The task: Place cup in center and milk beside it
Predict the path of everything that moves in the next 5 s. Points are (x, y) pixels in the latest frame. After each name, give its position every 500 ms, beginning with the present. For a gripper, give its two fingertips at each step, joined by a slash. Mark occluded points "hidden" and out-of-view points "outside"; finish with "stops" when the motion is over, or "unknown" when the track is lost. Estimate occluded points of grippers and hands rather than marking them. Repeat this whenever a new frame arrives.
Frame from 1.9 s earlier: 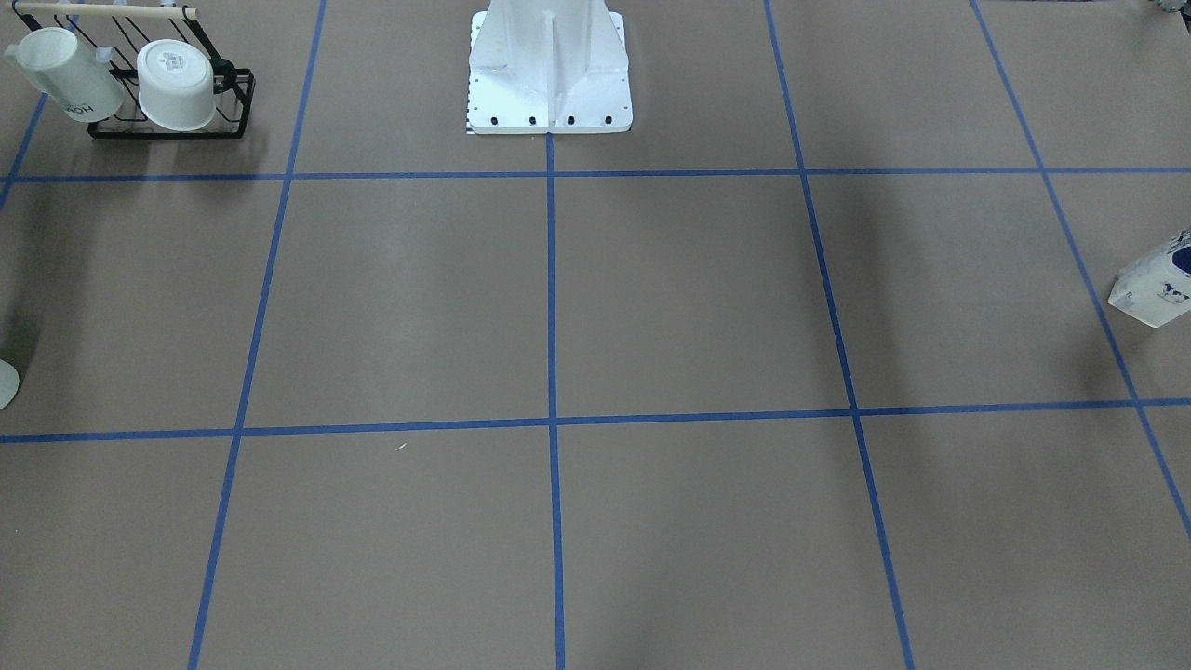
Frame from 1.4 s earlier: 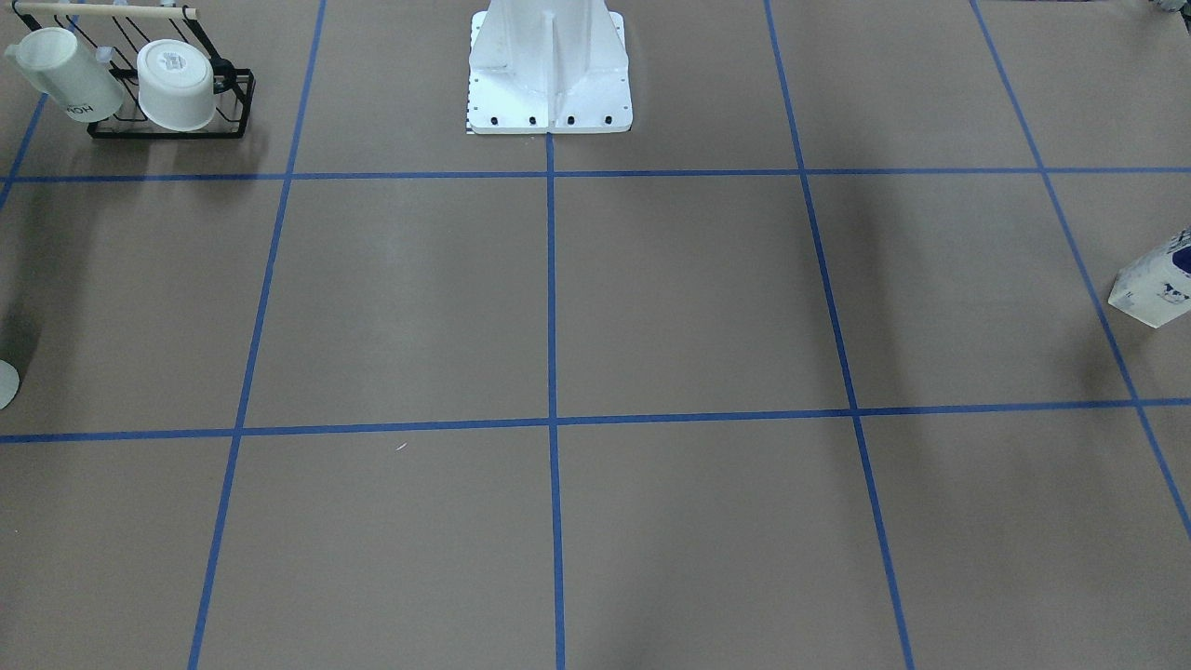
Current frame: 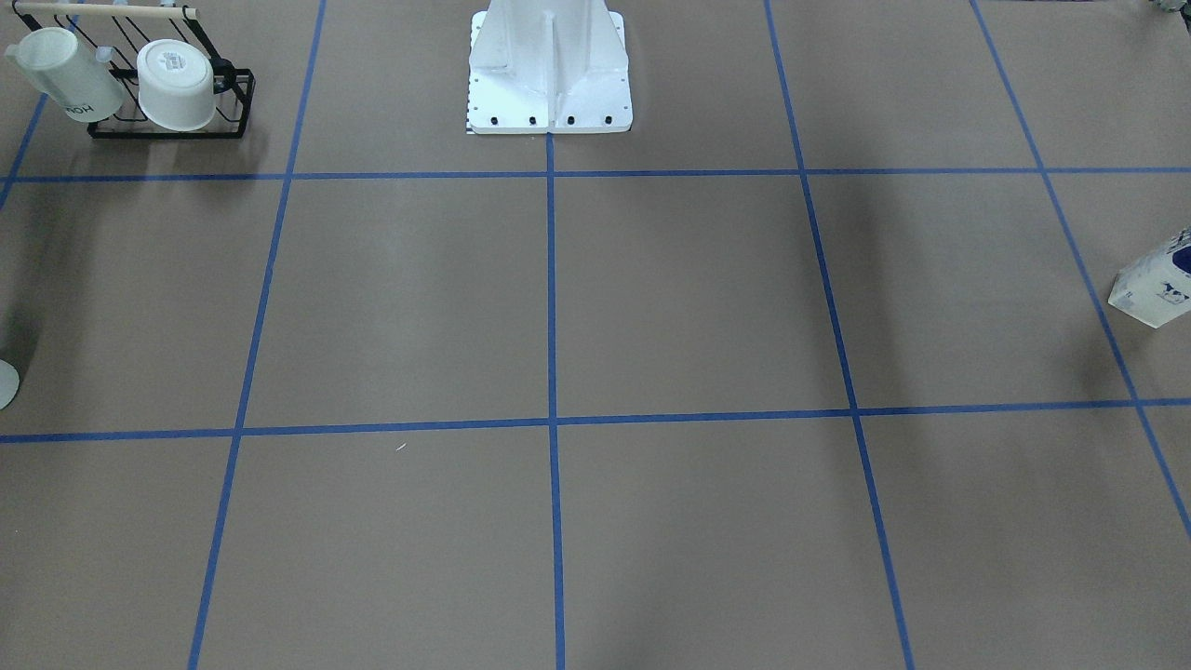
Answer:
white mug: (2, 383) (2, 383) (2, 383) (2, 383) (2, 383) (2, 382) (3, 379) (3, 377) (4, 379) (95, 385) (261, 391)
robot's right gripper: outside outside outside outside outside outside outside outside outside outside (232, 419)/(229, 419)

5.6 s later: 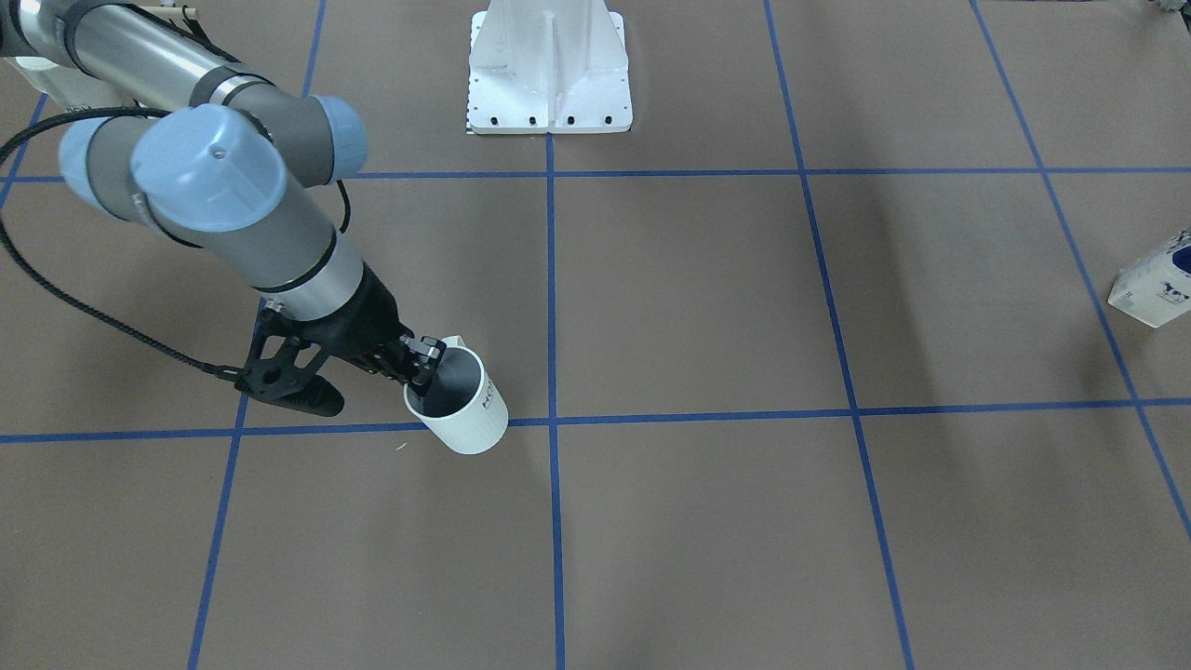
white mug: (458, 398) (502, 406) (528, 410) stops
robot's right gripper: (430, 391)/(427, 391) (497, 405)/(494, 405) (504, 405)/(501, 404) (502, 401)/(495, 399) (533, 391)/(482, 379) (496, 376)/(422, 362) (314, 379)/(240, 367) (172, 367)/(96, 357) (115, 352)/(37, 344) (105, 348)/(28, 340) (103, 347)/(26, 339)

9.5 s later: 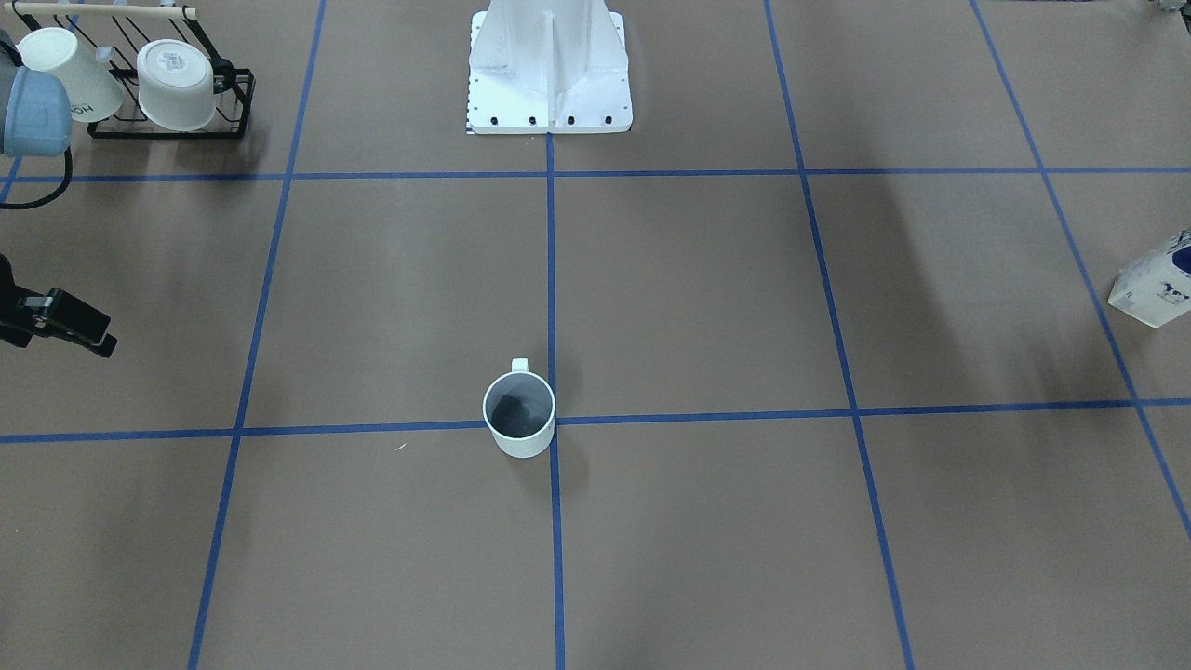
blue and white milk carton: (1172, 274) (1172, 274) (1176, 286) (1093, 307) (904, 329) (692, 347) (632, 374) (598, 389) stops
robot's left gripper: outside outside outside outside (928, 330)/(890, 325) (728, 339)/(691, 341) (644, 374)/(607, 379) (631, 384)/(594, 389) (655, 364)/(574, 370) (789, 340)/(711, 338) (1054, 320)/(978, 313)
robot's right gripper: (109, 349)/(32, 340) (111, 349)/(33, 340) (111, 349)/(34, 340) (111, 349)/(34, 340) (111, 349)/(34, 341) (112, 349)/(34, 342) (112, 349)/(34, 342) (112, 349)/(34, 342) (111, 351)/(34, 343) (83, 355)/(8, 347) outside

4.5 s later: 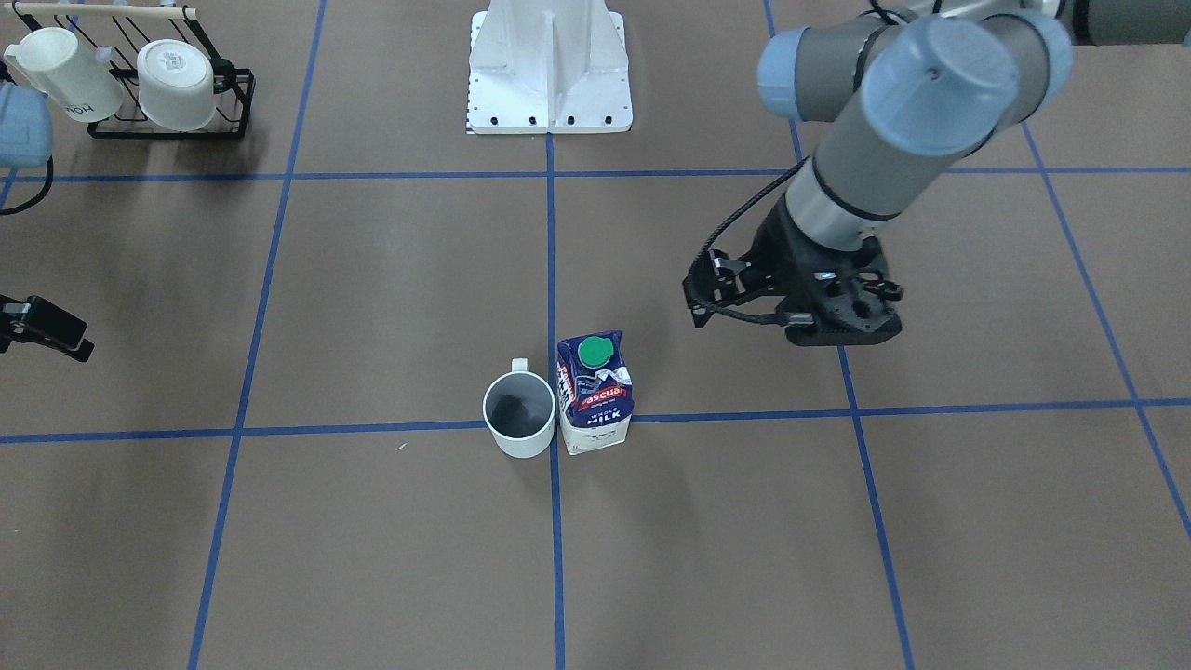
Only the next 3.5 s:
robot's left gripper: (789, 340)/(711, 338) (1054, 320)/(978, 313) outside outside outside outside outside outside
robot's right gripper: (83, 355)/(8, 347) outside outside outside outside outside outside outside

